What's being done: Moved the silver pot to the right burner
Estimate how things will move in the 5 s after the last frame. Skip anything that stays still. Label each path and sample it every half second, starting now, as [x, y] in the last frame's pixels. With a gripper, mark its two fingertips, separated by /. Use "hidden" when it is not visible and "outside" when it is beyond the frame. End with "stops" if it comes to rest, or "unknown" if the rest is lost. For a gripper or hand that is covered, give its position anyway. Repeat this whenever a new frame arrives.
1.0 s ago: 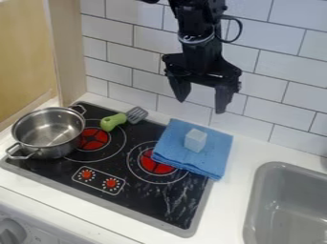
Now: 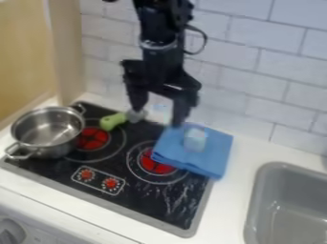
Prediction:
silver pot: [48, 133] [48, 133] [48, 133] [48, 133] [48, 133] [48, 134] [46, 134] [51, 132] [80, 122] [127, 114] [167, 126]
black robot gripper: [137, 112]/[176, 126] [102, 109]/[141, 123] [72, 116]/[110, 128] [59, 133]/[97, 143] [62, 148]/[100, 157] [66, 148]/[96, 156] [68, 145]/[87, 152] [77, 142]/[85, 147] [109, 137]/[116, 141] [156, 135]/[162, 139] [191, 148]/[197, 152]

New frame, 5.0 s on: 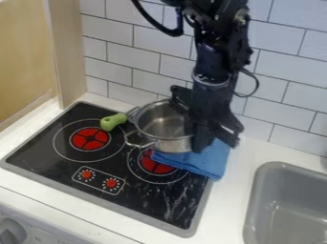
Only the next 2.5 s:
silver pot: [167, 126] [178, 143] [170, 152] [172, 161] [173, 173] [173, 175]
black robot gripper: [191, 148]/[197, 152] [200, 164]/[207, 170] [194, 177]/[201, 182] [195, 185]/[203, 190] [193, 198]/[201, 204] [192, 198]/[203, 208]

